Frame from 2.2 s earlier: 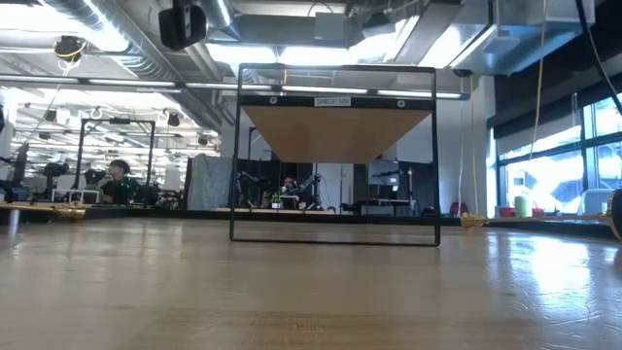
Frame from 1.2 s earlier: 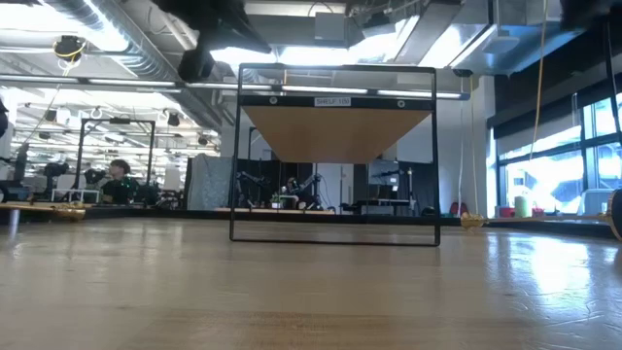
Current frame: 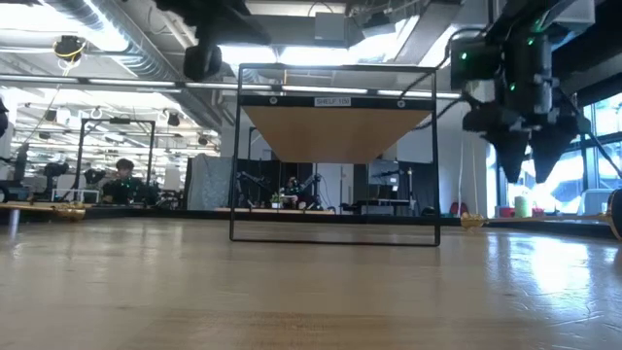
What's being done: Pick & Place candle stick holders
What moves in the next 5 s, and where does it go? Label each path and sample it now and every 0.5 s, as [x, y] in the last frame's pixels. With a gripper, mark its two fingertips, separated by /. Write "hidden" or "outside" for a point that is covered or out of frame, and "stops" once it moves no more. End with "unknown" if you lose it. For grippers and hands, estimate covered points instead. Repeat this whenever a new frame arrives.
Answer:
gold candlestick with round black base: [552, 218] [552, 218] [552, 218] [550, 218] [546, 217] [548, 217] [535, 217] [512, 216] [478, 214] [497, 214] [516, 213]
robot's left gripper: [267, 41]/[267, 40] [259, 18]/[259, 17] [256, 12]/[256, 11] [256, 12]/[256, 11] [256, 12]/[256, 11] [256, 12]/[256, 11] [257, 9]/[257, 8] [256, 3]/[256, 2] [257, 3]/[257, 2] outside outside
robot's right gripper: [510, 185]/[538, 185] [516, 209]/[544, 203] [524, 230]/[553, 224] [529, 230]/[549, 226] [533, 222]/[535, 222] [537, 219]/[537, 219] [502, 176]/[502, 176] [476, 194]/[496, 196] [454, 222]/[483, 223] [459, 237]/[487, 237] [500, 236]/[514, 234]

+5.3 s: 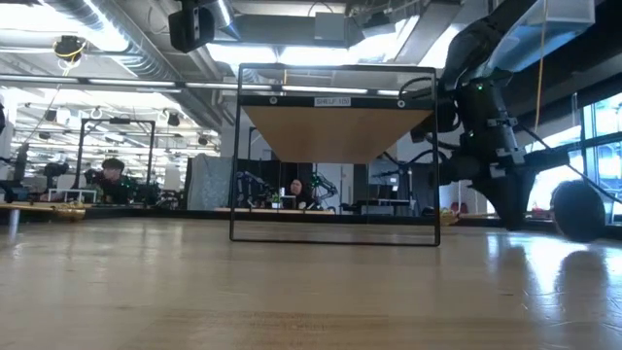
gold candlestick with round black base: [527, 213] [474, 133] [422, 54] [384, 7] [366, 11] [360, 12] [357, 10] [351, 13] [345, 19] [329, 29] [300, 36]
robot's left gripper: outside outside [261, 7]/[261, 7] outside outside outside outside outside outside [338, 13]/[338, 12] [316, 58]/[317, 58]
robot's right gripper: [513, 231]/[515, 231] [482, 159]/[483, 160] [397, 30]/[398, 32] outside outside outside outside outside outside outside/[337, 22] outside/[337, 13]

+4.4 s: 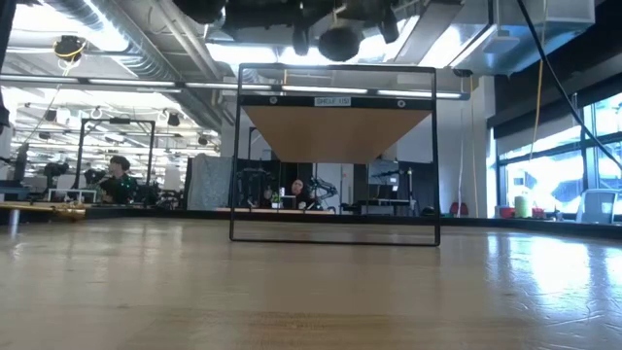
gold candlestick with round black base: [335, 27] [306, 35] [283, 43] [287, 57] [291, 67] [291, 68] [291, 69] [295, 74] [299, 78] stops
robot's left gripper: outside [320, 52]/[321, 51] [306, 77]/[307, 76] [304, 82]/[305, 82] [308, 92]/[308, 92] [308, 92]/[309, 92] [309, 94]/[310, 94] [307, 97]/[311, 95] [310, 93]/[317, 88] [300, 97]/[309, 92] [273, 100]/[281, 89]
robot's right gripper: outside/[335, 17] outside/[336, 18] outside/[340, 9] outside/[340, 11] outside/[340, 10] outside/[340, 10] outside/[340, 10] outside/[340, 11] outside/[340, 11] outside/[341, 15] [345, 3]/[353, 36]

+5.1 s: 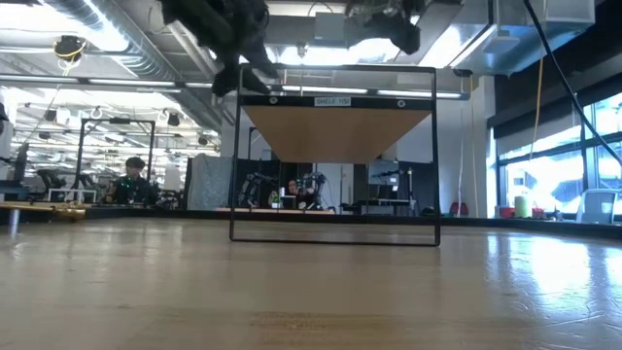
robot's left gripper: [270, 91]/[276, 76] [251, 16]/outside outside outside [153, 24]/outside [152, 23]/outside [153, 19]/outside [187, 37]/[183, 8] [211, 60]/[212, 35] [219, 68]/[221, 44] [212, 63]/[211, 38]
robot's right gripper: [352, 4]/[358, 39] outside/[408, 29] outside outside outside outside outside outside outside outside outside

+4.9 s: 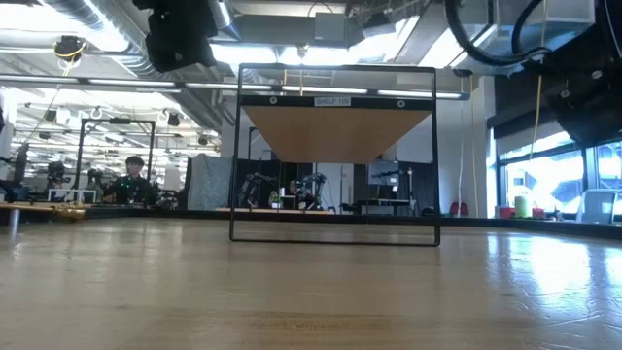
blue-grey patterned round candle holder: hidden hidden hidden [447, 17] [365, 43] [334, 63] [338, 67] [339, 72] [340, 84] [336, 92] [340, 95]
robot's left gripper: [211, 63]/[211, 37] [210, 62]/[209, 37] [195, 53]/[188, 24] [185, 46]/[178, 15] [185, 45]/[179, 15] [178, 41]/[169, 9] [171, 46]/[161, 15] [172, 46]/[162, 16] [169, 44]/[158, 13] [166, 42]/[155, 10] [164, 41]/[153, 8]
robot's right gripper: outside outside outside [418, 27]/[452, 47] [339, 46]/[372, 72] [312, 70]/[348, 88] [315, 73]/[352, 90] [314, 74]/[353, 90] [318, 96]/[359, 108] [307, 93]/[355, 109] [320, 97]/[367, 108]

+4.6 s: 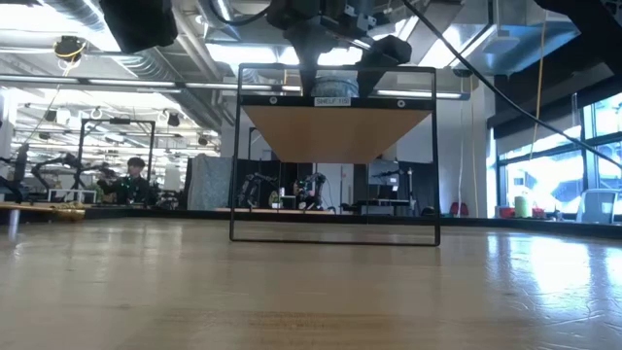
blue-grey patterned round candle holder: [335, 93] [341, 95] [347, 97] [352, 99] [353, 99] [357, 100] stops
robot's left gripper: [166, 42]/[155, 10] [164, 41]/[153, 8] [162, 40]/[151, 7] [160, 39]/[148, 5] [160, 39]/[148, 6] [163, 40]/[152, 7] [155, 36]/[142, 2] [142, 35]/[128, 1] [136, 33]/outside [164, 55]/[162, 29] [228, 86]/[235, 70]
robot's right gripper: [309, 95]/[357, 109] [325, 100]/[372, 108] [325, 102]/[368, 109] [325, 103]/[367, 109] [325, 102]/[367, 109] [332, 86]/[373, 94] [342, 56]/[382, 72] [363, 60]/[365, 61] [380, 30]/[380, 31] outside [508, 21]/[508, 21]

